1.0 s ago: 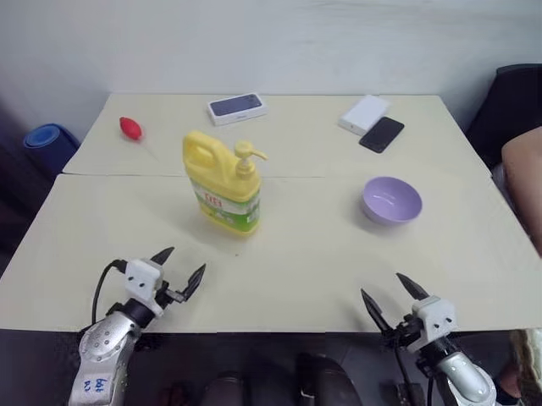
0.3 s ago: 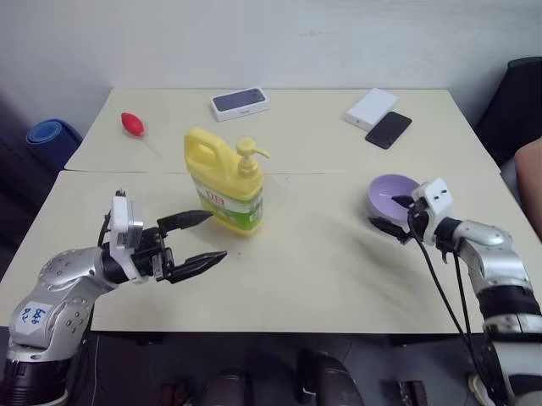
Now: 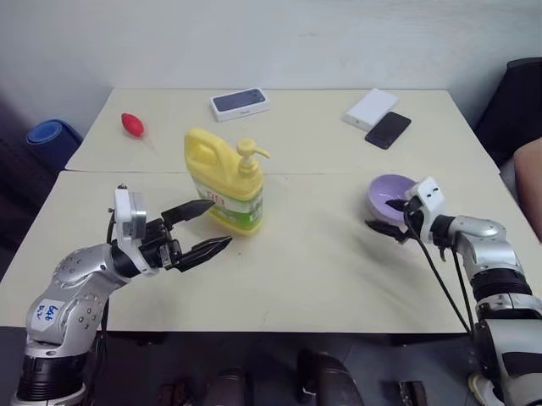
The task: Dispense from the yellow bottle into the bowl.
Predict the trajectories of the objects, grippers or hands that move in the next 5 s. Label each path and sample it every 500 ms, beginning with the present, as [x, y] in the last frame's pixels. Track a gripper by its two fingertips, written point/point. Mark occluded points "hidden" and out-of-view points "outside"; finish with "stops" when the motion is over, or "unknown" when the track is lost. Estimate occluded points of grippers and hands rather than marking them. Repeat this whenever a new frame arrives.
purple bowl: [394, 199] [394, 199] [332, 181] [304, 193] [299, 191] [296, 184] [299, 178] [302, 171] [303, 167] stops
left gripper: [215, 202]/[232, 238] [216, 202]/[235, 237] [184, 151]/[202, 192] [234, 120]/[235, 124] [253, 128]/[253, 132] [255, 175]/[255, 178] [262, 152]/[262, 156] [269, 130]/[269, 133] [275, 119]/[275, 123] [275, 127]/[275, 131] [272, 134]/[272, 138]
right gripper: [385, 202]/[364, 222] [375, 202]/[368, 206] [324, 200]/[318, 209] [298, 213]/[294, 222] [294, 212]/[290, 222] [291, 206]/[288, 217] [294, 200]/[291, 209] [297, 193]/[293, 202] [298, 188]/[295, 198] stops

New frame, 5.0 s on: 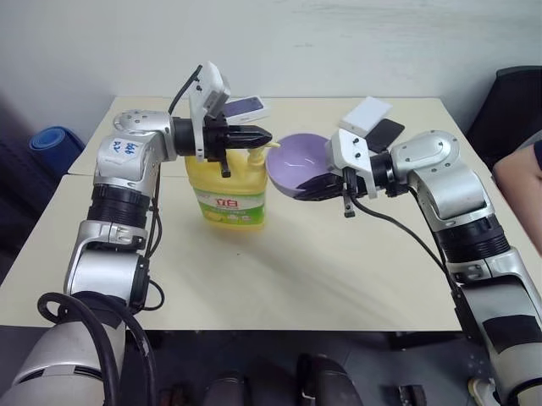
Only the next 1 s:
purple bowl: [302, 165] [334, 187] [390, 211]
left gripper: [272, 134]/[272, 138] [213, 113]/[213, 117] [184, 239]/[189, 250]
right gripper: [296, 187]/[293, 197] [326, 206]/[321, 215] [372, 222]/[366, 229]

